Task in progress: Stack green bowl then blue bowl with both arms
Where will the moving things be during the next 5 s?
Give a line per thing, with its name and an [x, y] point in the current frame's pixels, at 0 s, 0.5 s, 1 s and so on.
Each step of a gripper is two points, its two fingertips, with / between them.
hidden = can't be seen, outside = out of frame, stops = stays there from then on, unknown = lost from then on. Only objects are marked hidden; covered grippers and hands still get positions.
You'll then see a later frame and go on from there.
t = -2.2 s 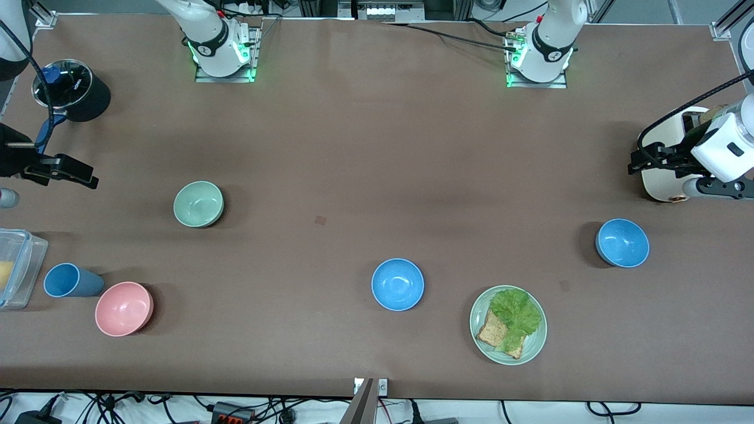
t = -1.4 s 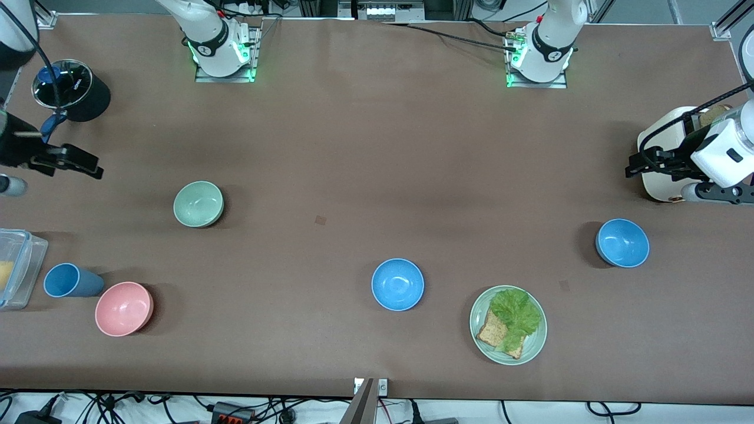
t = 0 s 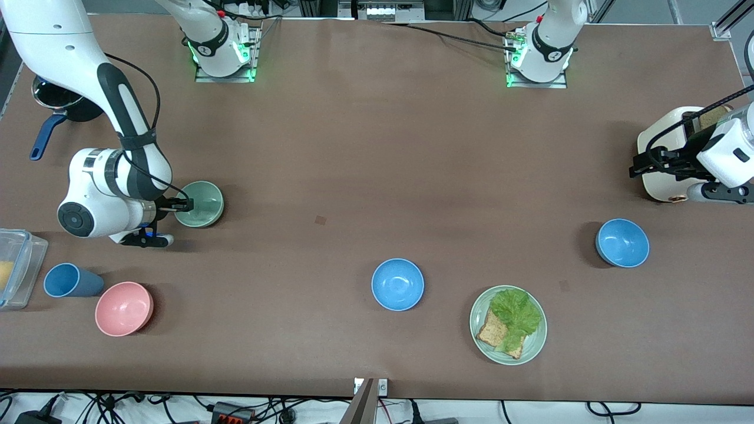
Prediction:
green bowl: [198, 204] [254, 197] [311, 191] [367, 185] [375, 185] [383, 186] stops
blue bowl: [622, 243] [622, 243] [622, 243] [622, 243] [622, 243] [622, 243] [622, 243] [622, 243] [622, 243] [613, 245] [602, 229]
robot's left gripper: [634, 172]/[677, 175] [636, 170]/[679, 173] [639, 178]/[681, 181] [637, 185]/[679, 188] [650, 216]/[686, 215] [661, 242]/[694, 243] [646, 246]/[679, 248] [634, 245]/[664, 246] [640, 244]/[654, 245] [639, 246]/[640, 246] [637, 234]/[638, 235]
robot's right gripper: [172, 200]/[191, 201] [185, 201]/[186, 201] [261, 200]/[262, 200] [340, 184]/[342, 184] [361, 183]/[366, 183] [312, 205]/[342, 208] [200, 234]/[238, 238] [108, 231]/[149, 238] [36, 192]/[81, 197] [43, 185]/[87, 190] [52, 175]/[96, 178]

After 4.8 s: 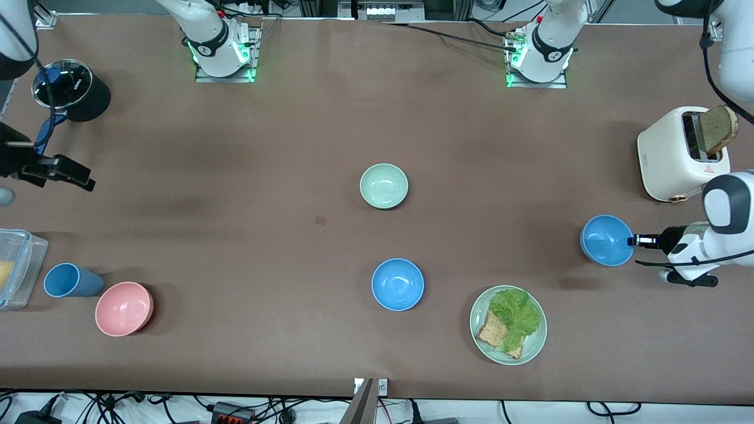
blue bowl: [607, 240] [597, 217] [552, 198] [472, 191] [406, 194] [392, 190] [386, 185] stops
robot's left gripper: [633, 241]/[634, 241] [632, 224]/[633, 224] [592, 192]/[594, 192] [492, 180]/[494, 179] [425, 183]/[426, 182] [416, 179]/[417, 179] [409, 175]/[410, 174] [403, 172]/[405, 171] [414, 182]/[426, 178] [449, 193]/[465, 188] [494, 207]/[530, 202]
robot's right gripper: [46, 183]/[90, 187] [51, 173]/[95, 175] [49, 170]/[94, 172] [48, 169]/[93, 171] [48, 167]/[93, 169] [49, 167]/[93, 169] [53, 167]/[97, 168] stops

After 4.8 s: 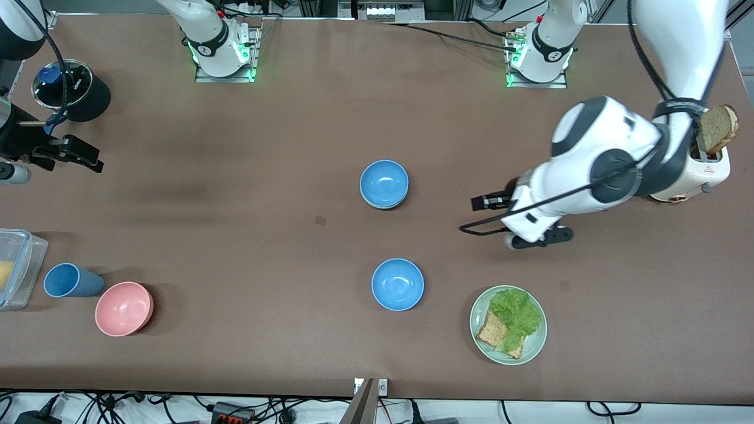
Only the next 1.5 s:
robot's left gripper: [479, 204]/[512, 199] [538, 204]/[578, 201] [612, 199]/[656, 197] [618, 186]/[664, 183]

